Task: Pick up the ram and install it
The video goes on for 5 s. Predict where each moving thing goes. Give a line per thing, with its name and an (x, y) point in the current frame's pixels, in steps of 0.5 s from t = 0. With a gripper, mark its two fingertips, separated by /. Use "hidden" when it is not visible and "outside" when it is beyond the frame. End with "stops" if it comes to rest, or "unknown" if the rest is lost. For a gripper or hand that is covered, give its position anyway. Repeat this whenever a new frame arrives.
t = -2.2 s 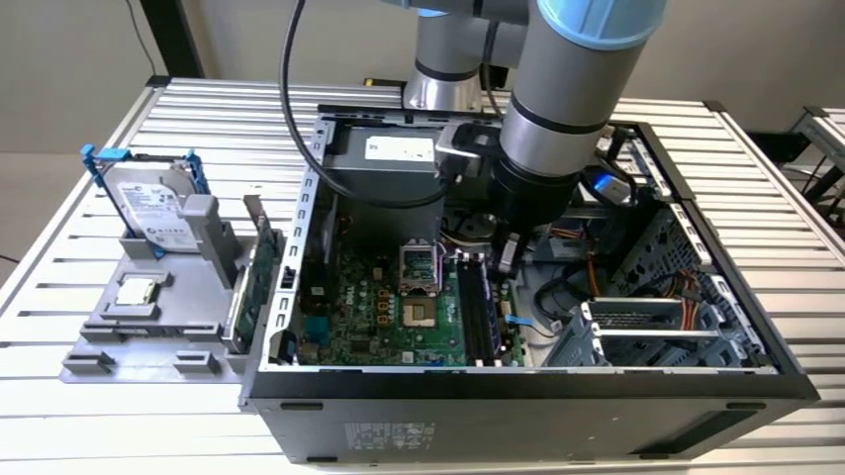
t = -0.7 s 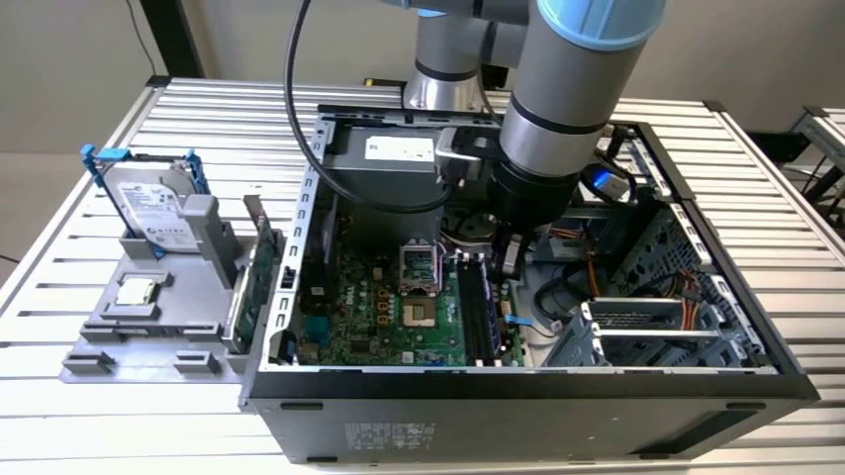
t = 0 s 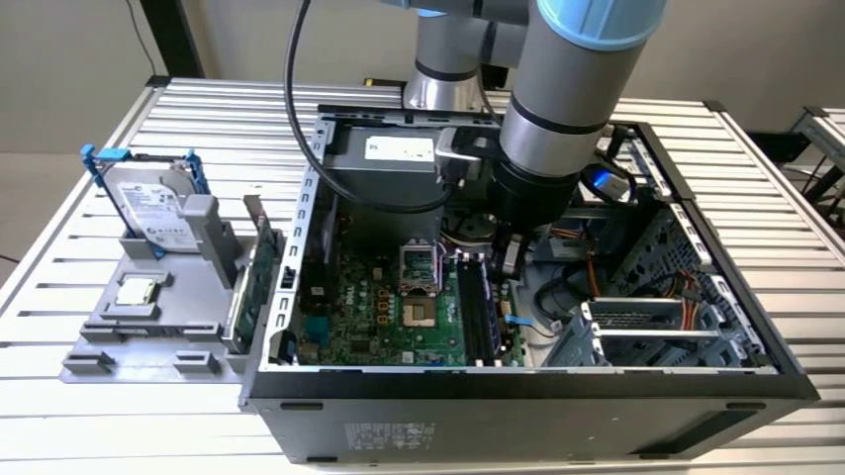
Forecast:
gripper: (495, 277)/(495, 277) (495, 277)/(495, 277) (495, 278)/(495, 278) (495, 279)/(495, 279) (494, 281)/(494, 281) (494, 281)/(494, 281) (494, 290)/(494, 290) (495, 299)/(495, 299) (494, 302)/(494, 302) (493, 306)/(493, 306) (492, 309)/(492, 309)

